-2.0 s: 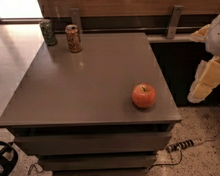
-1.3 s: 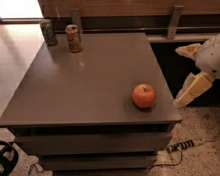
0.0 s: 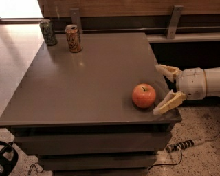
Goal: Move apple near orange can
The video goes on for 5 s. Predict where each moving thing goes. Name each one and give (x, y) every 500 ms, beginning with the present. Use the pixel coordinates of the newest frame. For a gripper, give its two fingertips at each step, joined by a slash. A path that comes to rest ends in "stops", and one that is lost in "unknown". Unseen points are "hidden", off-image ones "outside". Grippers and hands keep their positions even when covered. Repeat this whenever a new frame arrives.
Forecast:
red apple: (144, 96) (144, 96) (144, 96) (144, 96) (144, 95) (143, 95) (142, 96) (139, 82) (135, 68) (130, 53) (125, 39)
robot gripper: (157, 67)/(155, 112) (155, 68)/(153, 114) (150, 70)/(149, 116) (145, 73)/(146, 119) (142, 79)/(142, 114) (139, 85)/(138, 108) (139, 85)/(137, 107) (135, 72)/(134, 93) (131, 60)/(130, 79) (127, 45)/(125, 64) (122, 32)/(120, 49)

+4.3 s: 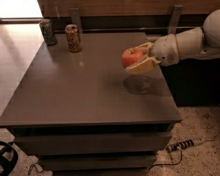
red apple: (133, 59) (127, 43) (121, 36) (115, 33) (112, 33) (109, 34) (104, 35) (99, 39) (95, 44) (94, 45) (93, 45)
robot gripper: (129, 51)/(127, 70) (123, 35)/(121, 53) (118, 29)/(115, 45) (112, 27)/(109, 42) (109, 28)/(105, 42) (106, 28)/(103, 42) (101, 30)/(97, 42) (97, 35)/(93, 47) (92, 40)/(89, 51) (91, 40)/(88, 51) (91, 41)/(87, 52)

